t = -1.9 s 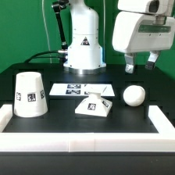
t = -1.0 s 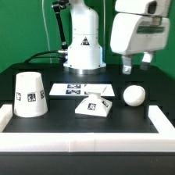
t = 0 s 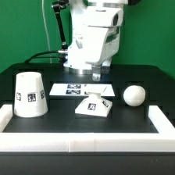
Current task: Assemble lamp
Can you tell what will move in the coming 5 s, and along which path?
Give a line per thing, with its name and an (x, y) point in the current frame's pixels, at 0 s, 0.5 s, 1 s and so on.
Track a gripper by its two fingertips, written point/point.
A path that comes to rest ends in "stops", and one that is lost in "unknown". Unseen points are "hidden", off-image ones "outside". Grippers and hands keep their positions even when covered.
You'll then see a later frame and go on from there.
white lamp base: (94, 102) (94, 102) (94, 102) (94, 102) (94, 103) (94, 103) (101, 110) (107, 114) (115, 115) (120, 116) (133, 120)
gripper: (98, 80)/(105, 74) (93, 82)/(97, 75) (92, 89)/(98, 81) (92, 94)/(98, 86) (93, 95)/(98, 88) (93, 95)/(98, 88) (100, 101)/(105, 94) (103, 105)/(110, 98) (108, 106)/(125, 101) (110, 106)/(131, 102) (120, 109)/(144, 108)

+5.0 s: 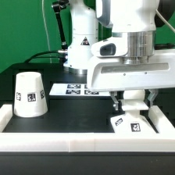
white lamp base: (133, 120) (141, 124) stops
gripper: (120, 109)/(144, 108) (130, 114)/(154, 112) (130, 116)/(156, 114) (124, 105)/(156, 102) (113, 87)/(142, 86) (112, 88)/(141, 86) (119, 87)/(144, 89) (117, 90)/(144, 90) (114, 87)/(141, 89) (116, 85)/(142, 84) (120, 87)/(146, 87)

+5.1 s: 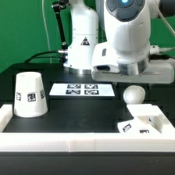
white lamp bulb: (134, 95) (134, 95) (134, 95) (133, 95) (130, 92) (126, 76) (121, 80) (117, 81) (115, 79) (117, 72) (118, 68)
gripper: (120, 87)/(146, 88) (121, 93)/(146, 94) (120, 98)/(145, 100) (122, 99)/(142, 101) (120, 96)/(140, 96) (115, 82)/(138, 80) (109, 86)/(133, 83) (105, 85)/(130, 82) (101, 80)/(126, 77) (104, 76)/(130, 74) (107, 67)/(132, 66)

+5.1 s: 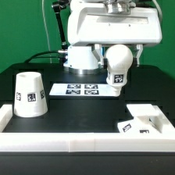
white lamp bulb: (118, 68) (126, 68) (134, 69) (142, 71) (143, 77) (144, 83) (143, 86) (142, 86) (143, 87) stops
gripper: (105, 67)/(130, 67) (111, 66)/(136, 67) (119, 67)/(144, 67) (131, 69)/(156, 69) (134, 78)/(159, 77) (132, 83)/(157, 82) (131, 85)/(156, 84) (128, 85)/(158, 84) (131, 75)/(160, 74) (131, 72)/(161, 71) (132, 79)/(161, 74)

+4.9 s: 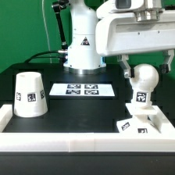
gripper: (133, 77)/(162, 73) (132, 81)/(160, 75) (132, 82)/(155, 77) (132, 82)/(155, 78) (131, 81)/(160, 78) (132, 80)/(159, 80) (136, 78)/(158, 81) (139, 78)/(151, 84) (137, 78)/(155, 84) (133, 80)/(162, 82) (129, 83)/(162, 81)

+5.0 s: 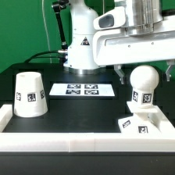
gripper: (129, 83)/(162, 81) (128, 85)/(159, 80) (132, 87)/(158, 80) (134, 88)/(156, 80) (132, 86)/(157, 81) (129, 84)/(157, 84) (129, 84)/(156, 85) (134, 82)/(154, 86) (139, 81)/(151, 89) (134, 82)/(158, 88) (131, 84)/(163, 86)

